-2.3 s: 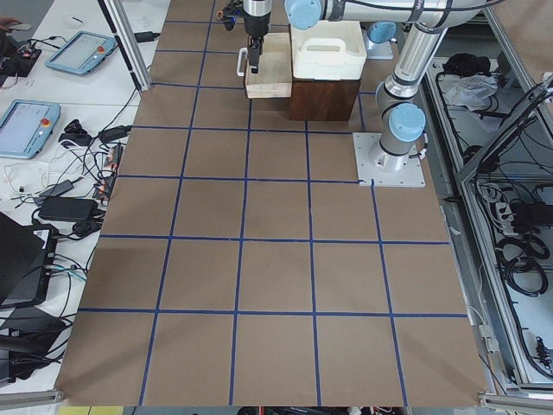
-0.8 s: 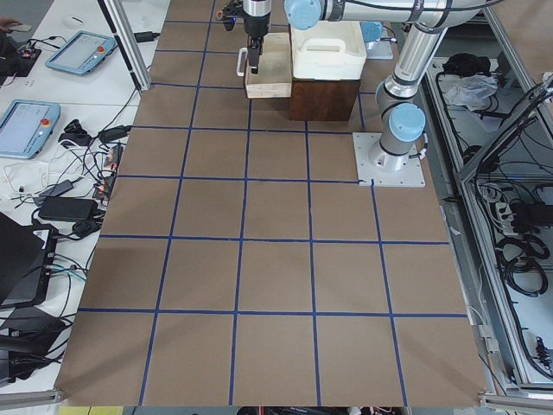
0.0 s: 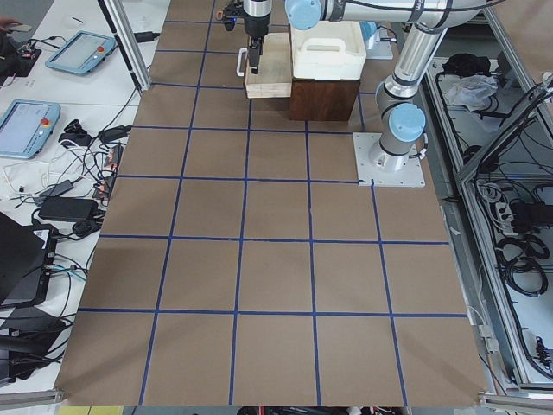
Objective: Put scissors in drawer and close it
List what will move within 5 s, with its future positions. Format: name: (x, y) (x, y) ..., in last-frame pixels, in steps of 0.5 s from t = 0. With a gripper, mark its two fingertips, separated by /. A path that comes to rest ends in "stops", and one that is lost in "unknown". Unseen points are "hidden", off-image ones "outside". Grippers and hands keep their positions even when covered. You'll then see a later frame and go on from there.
orange-handled scissors: (224, 11) (224, 11) (224, 11) (224, 11) (224, 11) (224, 9) (225, 8) hidden hidden hidden (264, 33)
robot's right gripper: outside outside (229, 7)/(214, 4) (229, 8)/(215, 6) (228, 9)/(218, 7) (226, 9)/(220, 8) (225, 4)/(219, 3) outside outside outside (262, 16)/(255, 17)

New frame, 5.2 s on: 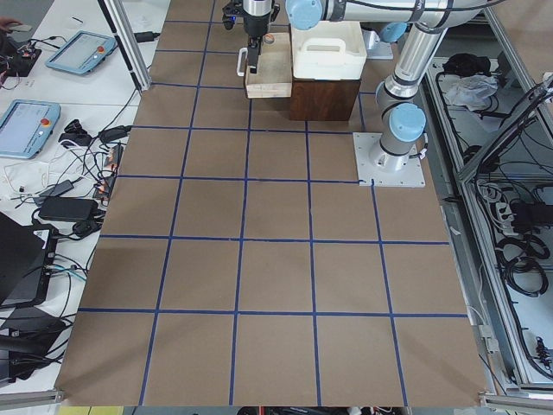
orange-handled scissors: (264, 33) (264, 54) (264, 62) (263, 68) stops
robot's left gripper: (254, 74)/(257, 56) (254, 74)/(257, 56) (252, 74)/(256, 56) (253, 74)/(257, 56) (254, 75)/(257, 57) (253, 75)/(256, 57) (252, 77)/(256, 59) (248, 79)/(252, 62) (247, 79)/(250, 62) (245, 71)/(248, 54) (238, 67)/(241, 51)
robot's right gripper: (266, 31)/(258, 31) (267, 53)/(260, 53) (266, 58)/(259, 58) (267, 59)/(259, 59) (272, 54)/(251, 54) (258, 33)/(237, 26) outside outside outside stops

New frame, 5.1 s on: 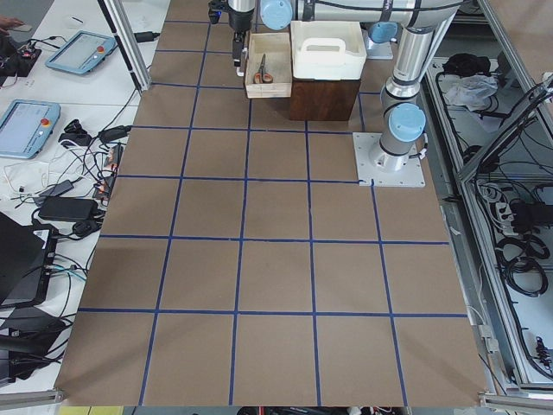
robot's left gripper: (236, 67)/(239, 50) (228, 70)/(229, 54) (223, 75)/(223, 60) (223, 84)/(222, 70) (228, 88)/(226, 73) (235, 87)/(232, 73) (238, 85)/(235, 71) (243, 83)/(240, 69) stops

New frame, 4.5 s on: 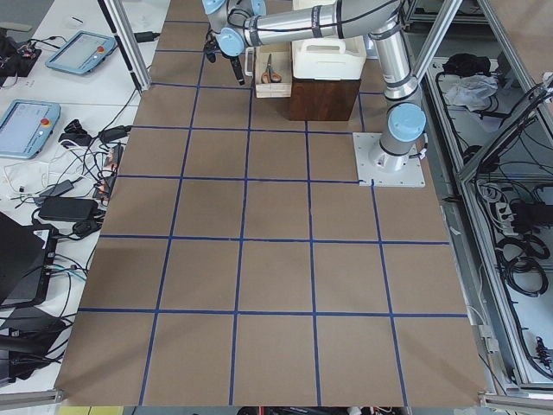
orange-handled scissors: (270, 72) (273, 72) (275, 72) (278, 72) (282, 72) (286, 72) (289, 72) hidden hidden hidden hidden
wooden drawer with white handle: (276, 65) (278, 65) (281, 65) (284, 65) (289, 65) (294, 65) (298, 65) (302, 65) (306, 65) stops
robot's left gripper: (243, 84)/(239, 70) (246, 84)/(242, 70) (251, 83)/(247, 70) (257, 82)/(252, 69) (262, 83)/(258, 71) (267, 83)/(263, 71) (272, 82)/(268, 71) (276, 82)/(271, 71) (280, 80)/(275, 70) stops

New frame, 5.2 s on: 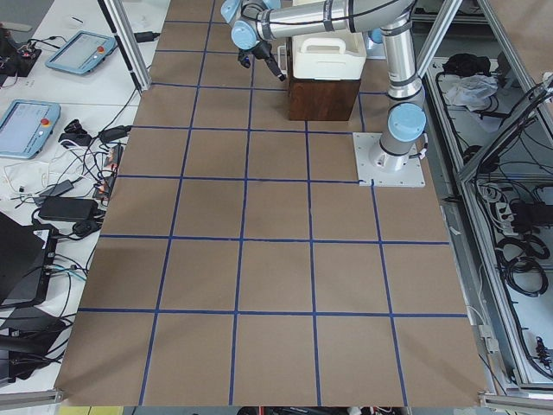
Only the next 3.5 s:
robot's left gripper: (284, 79)/(279, 69) (285, 78)/(280, 68) (285, 77)/(281, 67) (265, 70)/(261, 57) (236, 67)/(236, 49) (232, 70)/(234, 51) (240, 75)/(241, 57) (246, 76)/(246, 58)

